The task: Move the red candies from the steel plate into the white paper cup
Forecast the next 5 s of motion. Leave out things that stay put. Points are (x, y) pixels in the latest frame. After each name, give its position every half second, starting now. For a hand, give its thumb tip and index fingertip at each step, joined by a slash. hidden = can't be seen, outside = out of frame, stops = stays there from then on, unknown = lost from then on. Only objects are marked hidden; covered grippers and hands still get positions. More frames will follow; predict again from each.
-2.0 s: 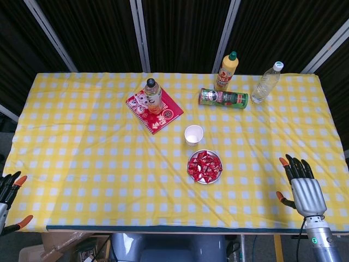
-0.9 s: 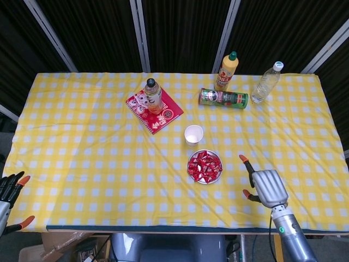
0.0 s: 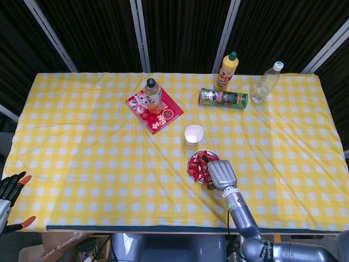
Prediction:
red wrapped candy: (202, 156) (202, 157) (202, 159) (200, 159) (200, 162) (200, 160) (202, 150) (200, 134) (195, 128) stops
red wrapped candy: (200, 163) (200, 163) (199, 165) (197, 165) (197, 169) (197, 168) (198, 160) (196, 145) (191, 138) stops
red wrapped candy: (206, 169) (206, 169) (205, 169) (203, 169) (204, 169) (203, 166) (206, 157) (203, 141) (198, 135) stops
right robot hand: (207, 182)/(202, 155) (208, 180)/(203, 154) (206, 179)/(202, 155) (204, 176)/(201, 156) (204, 174)/(201, 159) (203, 171)/(200, 157) (204, 162)/(201, 147) (201, 146)/(199, 131) (196, 140)/(195, 124) (195, 139)/(194, 125) (193, 140)/(192, 125)

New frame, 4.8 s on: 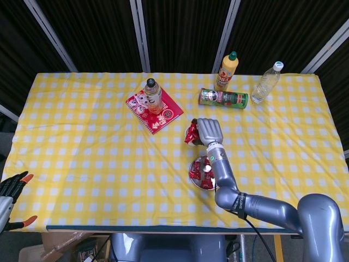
red wrapped candy: (194, 129) (193, 130) (193, 126) (196, 127) (195, 134) stops
right robot hand: (194, 139)/(193, 125) (193, 140)/(191, 126) (193, 137)/(192, 123) (196, 138)/(195, 123) (194, 135)/(192, 123) (193, 137)/(191, 121) (193, 139)/(189, 119) (193, 148)/(190, 125) (209, 171)/(205, 147) (216, 186)/(211, 163) (211, 191)/(206, 170)

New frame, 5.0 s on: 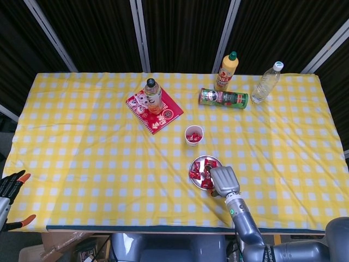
red wrapped candy: (207, 183) (206, 182) (205, 180) (205, 173) (203, 156) (199, 138) (196, 132) (194, 133) stops
right robot hand: (211, 191)/(206, 170) (210, 188)/(207, 171) (208, 184)/(207, 172) (207, 176)/(205, 168) (205, 159)/(203, 152) (201, 139)/(199, 133) (198, 133)/(196, 127) (196, 136)/(193, 125) (200, 149)/(196, 131) (209, 172)/(204, 150) (215, 183)/(213, 164)

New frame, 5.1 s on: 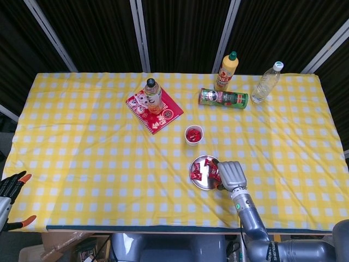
red wrapped candy: (214, 171) (213, 174) (213, 174) (210, 167) (203, 151) (197, 135) (193, 134) stops
right robot hand: (215, 183)/(212, 164) (214, 181)/(211, 168) (212, 177)/(211, 170) (209, 171)/(207, 165) (202, 154)/(201, 147) (195, 139)/(195, 133) (194, 138)/(191, 126) (198, 144)/(195, 128) (208, 160)/(204, 142) (220, 180)/(216, 164) (220, 183)/(215, 168)

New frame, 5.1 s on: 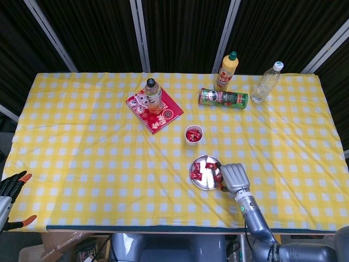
red wrapped candy: (219, 177) (218, 176) (218, 176) (218, 176) (218, 175) (218, 172) (216, 170) (210, 156) (200, 138) (197, 131) (195, 131)
right robot hand: (219, 183)/(214, 168) (219, 182)/(215, 169) (218, 181)/(214, 171) (218, 181)/(214, 170) (218, 179)/(215, 169) (218, 174)/(215, 170) (217, 172)/(214, 168) (210, 159)/(208, 155) (200, 141)/(198, 137) (197, 134)/(195, 130) (195, 135)/(191, 120)

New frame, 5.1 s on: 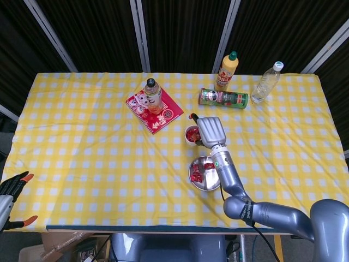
red wrapped candy: (196, 178) (196, 178) (196, 178) (196, 178) (197, 179) (197, 178) (198, 159) (198, 143) (198, 130) (191, 131) (191, 132)
right robot hand: (194, 135)/(190, 118) (201, 165)/(196, 147) (197, 185)/(191, 171) (195, 183)/(191, 171) (196, 182)/(193, 174) (196, 180)/(193, 175) (195, 161)/(193, 157) (195, 144)/(194, 140) (196, 131)/(196, 126) (193, 134)/(189, 122) (192, 133)/(188, 119)

